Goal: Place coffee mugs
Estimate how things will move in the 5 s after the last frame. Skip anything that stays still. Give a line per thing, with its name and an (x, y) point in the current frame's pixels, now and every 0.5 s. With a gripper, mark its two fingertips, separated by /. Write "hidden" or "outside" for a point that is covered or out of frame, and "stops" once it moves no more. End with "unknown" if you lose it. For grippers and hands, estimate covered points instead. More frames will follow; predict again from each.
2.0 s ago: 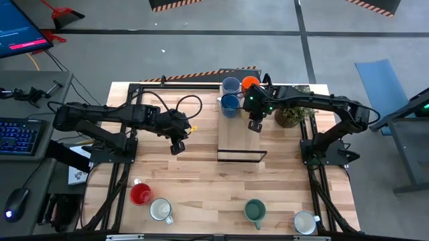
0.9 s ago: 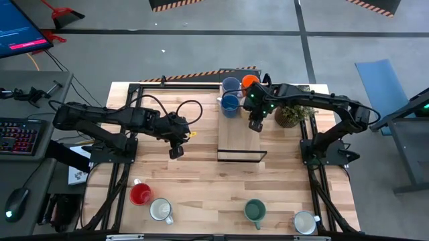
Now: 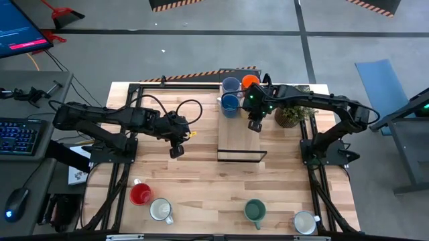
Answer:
robot's right gripper: (248, 118)/(249, 117) (248, 117)/(248, 116) (248, 116)/(249, 114) (248, 121)/(248, 120) (274, 146)/(274, 145) (295, 182)/(295, 180) (306, 210)/(306, 208) (310, 214)/(310, 212) (308, 215)/(308, 208) (306, 215)/(306, 206) (303, 217)/(303, 208)

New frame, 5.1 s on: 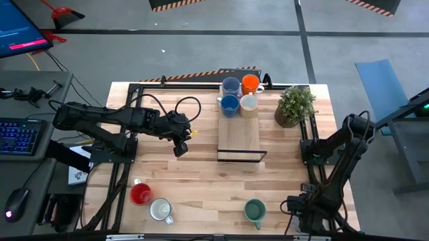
purple patterned white mug: (305, 222) hidden (302, 208) (291, 175) (270, 146) (265, 137) (260, 128) (249, 124) (246, 122) stops
robot's left gripper: (190, 135)/(191, 138) (190, 135)/(191, 138) (190, 135)/(191, 138) (190, 135)/(191, 138) (190, 135)/(191, 138) (190, 135)/(191, 138) (190, 135)/(191, 138) (188, 135)/(188, 138) (179, 137)/(179, 141) stops
robot's right gripper: (302, 216)/(302, 208) (299, 211)/(299, 210) (300, 202)/(300, 202) (291, 165)/(291, 165) (275, 135)/(275, 135) (276, 137)/(276, 137) (268, 119)/(268, 119) (251, 116)/(251, 116) (246, 116)/(246, 116) stops

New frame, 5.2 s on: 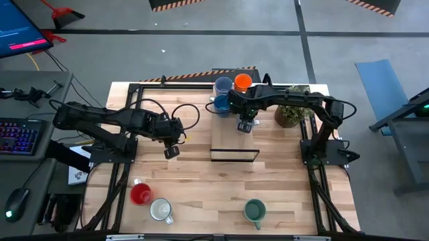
green mug: (255, 212) (255, 212) (255, 212) (255, 212) (255, 212) (255, 212) (255, 212) (253, 208) (248, 197) (242, 187) (235, 169)
robot's right gripper: (245, 117)/(245, 116) (246, 118)/(247, 115) (251, 123)/(252, 119) (268, 162)/(268, 158) (259, 199)/(259, 194) (253, 201)/(253, 196) (255, 203)/(255, 198) (254, 203)/(254, 198) (253, 201)/(253, 198) (255, 190)/(255, 190) (242, 151)/(242, 151)

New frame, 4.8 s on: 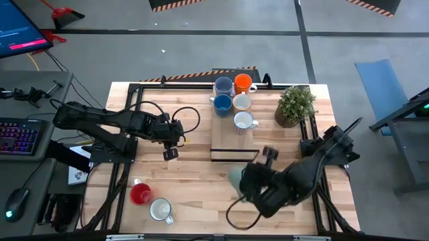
green mug: (239, 181) (229, 150) (219, 118) (218, 128) (222, 131) stops
robot's left gripper: (178, 137)/(179, 141) (165, 146)/(165, 150) stops
robot's right gripper: (248, 169)/(248, 169) (237, 127)/(237, 127) (225, 111)/(225, 111) (221, 122)/(221, 122) (226, 125)/(226, 125) (224, 125)/(224, 125) (224, 128)/(225, 128) (224, 128)/(226, 125) (223, 129)/(225, 125) (220, 136)/(221, 133) (222, 131)/(223, 128)

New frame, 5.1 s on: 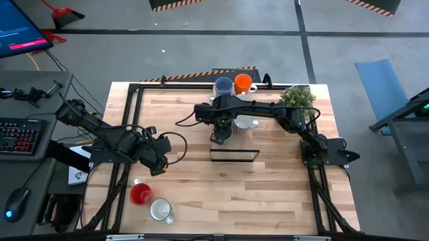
robot's left gripper: (164, 149)/(165, 152) (164, 149)/(165, 152) (164, 149)/(165, 152) (164, 149)/(165, 152) (164, 149)/(165, 152) (164, 149)/(165, 152) (163, 152)/(164, 155) (144, 172)/(145, 176) (146, 173)/(146, 177) (150, 169)/(151, 172) (144, 176)/(144, 180)
robot's right gripper: (223, 130)/(224, 127) (224, 124)/(225, 121) (223, 119)/(224, 116) (224, 118)/(225, 116) (226, 117)/(227, 115) (225, 126)/(226, 123) (233, 158)/(232, 155) (242, 179)/(243, 175) (259, 185)/(261, 181) (271, 175)/(272, 173) (264, 177)/(264, 174)

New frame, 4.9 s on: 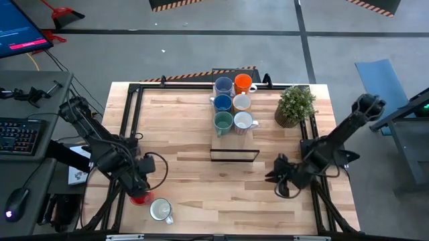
red mug: (141, 193) (141, 193) (141, 195) (142, 195) (144, 195) (145, 193) (151, 179) (172, 147) (196, 131) (206, 135) (207, 137)
robot's left gripper: (146, 174)/(147, 177) (137, 180)/(137, 184) (136, 186)/(137, 189) (140, 184)/(141, 187) (142, 184)/(143, 188) (143, 185)/(143, 186) (142, 171)/(142, 171) (167, 138)/(167, 138) (195, 120)/(195, 120) (203, 128)/(203, 128) (205, 133)/(205, 133)
robot's right gripper: (265, 181)/(265, 178) (262, 168)/(263, 165) (262, 166)/(262, 164) (261, 165)/(262, 162) (261, 165)/(262, 163) (261, 165)/(262, 163) (261, 163)/(262, 160) (264, 163)/(264, 161) (274, 170)/(275, 167) stops

